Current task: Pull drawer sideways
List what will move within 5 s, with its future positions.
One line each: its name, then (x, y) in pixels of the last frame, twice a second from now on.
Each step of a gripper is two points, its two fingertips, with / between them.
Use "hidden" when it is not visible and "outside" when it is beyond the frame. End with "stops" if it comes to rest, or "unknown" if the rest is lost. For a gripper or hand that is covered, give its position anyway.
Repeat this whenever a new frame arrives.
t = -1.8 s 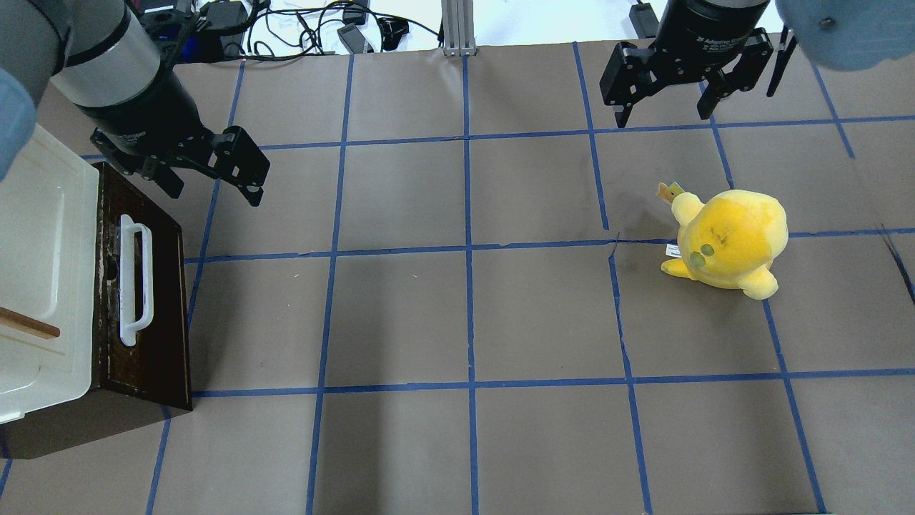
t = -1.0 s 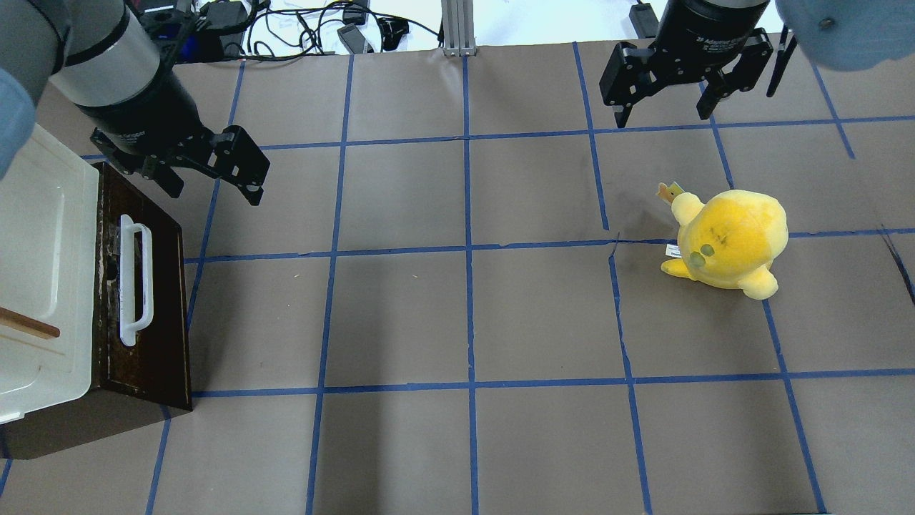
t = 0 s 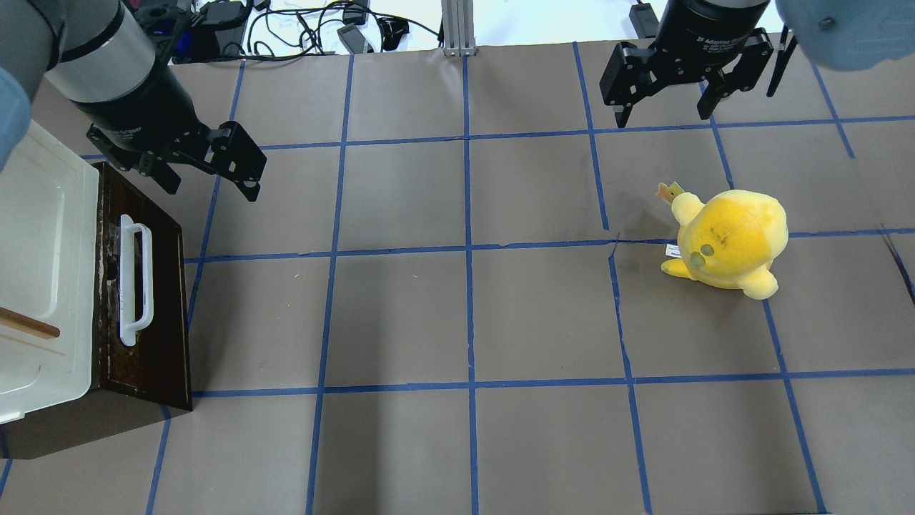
robot's left gripper: (180, 189)/(254, 194) (184, 193)/(256, 198) (189, 194)/(261, 195) (188, 196)/(262, 198) (179, 212)/(251, 221) (166, 235)/(233, 246) (153, 246)/(214, 256) (137, 255)/(192, 262) (134, 261)/(178, 266) (130, 265)/(173, 269) (134, 269)/(173, 272)

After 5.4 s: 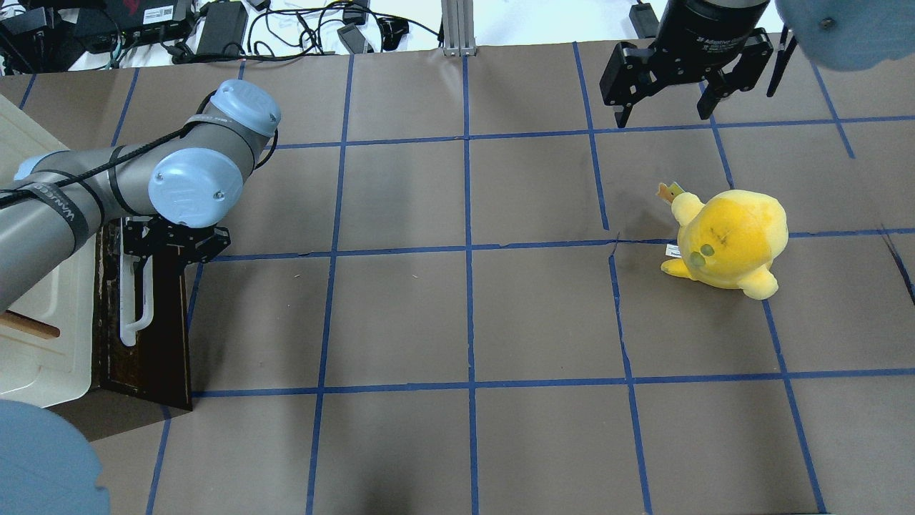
wooden drawer with white handle: (69, 296) (69, 296) (69, 296) (69, 296) (70, 296) (72, 296) (74, 295) (77, 294) (82, 293) (93, 290) (100, 287)
robot's left gripper: (138, 271)/(173, 274) (137, 271)/(171, 274) (137, 272)/(167, 274) (136, 274)/(163, 276) (139, 274)/(156, 276) (141, 274)/(152, 275) (144, 273)/(155, 274) (147, 273)/(158, 274) (152, 270)/(163, 271) (163, 265)/(174, 266) (172, 261)/(183, 262)

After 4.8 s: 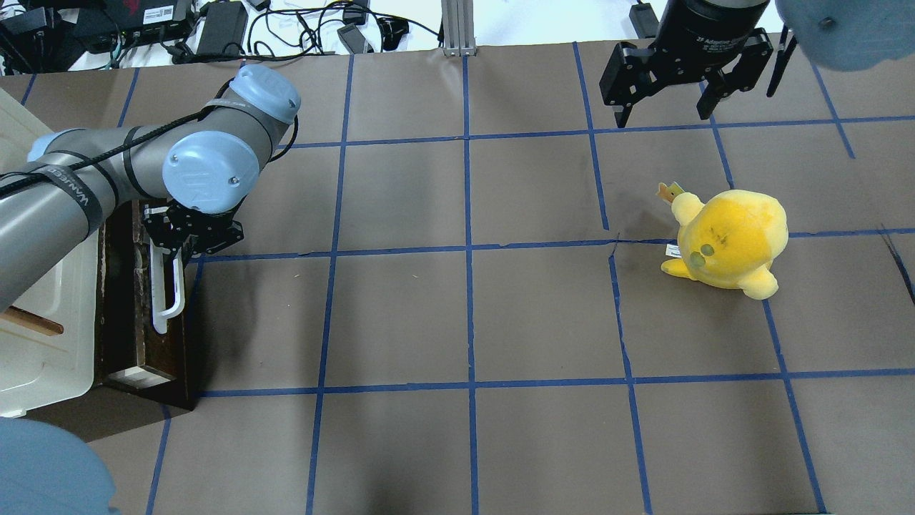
wooden drawer with white handle: (97, 288) (104, 286) (112, 285) (120, 283) (128, 281) (138, 279) (150, 277) (162, 275) (169, 275) stops
robot's left gripper: (168, 263)/(179, 264) (177, 259)/(188, 260) (187, 257)/(198, 258) (194, 254)/(204, 255) (204, 252)/(215, 253) (212, 249)/(223, 251) (218, 247)/(229, 249) (233, 243)/(243, 245) (239, 242)/(252, 244) (225, 235)/(268, 239) (239, 207)/(304, 204)

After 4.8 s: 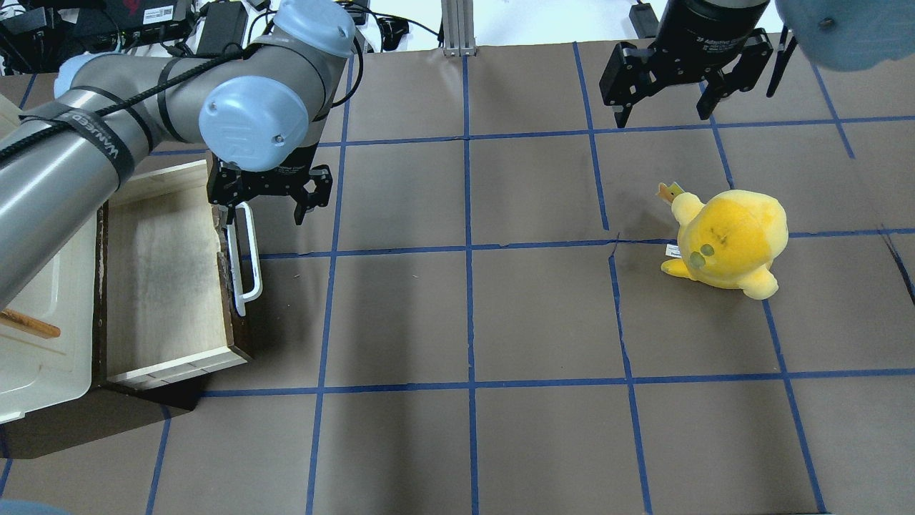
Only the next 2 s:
robot's left gripper: (231, 220)/(293, 220) (236, 177)/(306, 173) (207, 152)/(282, 147) (182, 148)/(256, 154) (176, 158)/(249, 165)

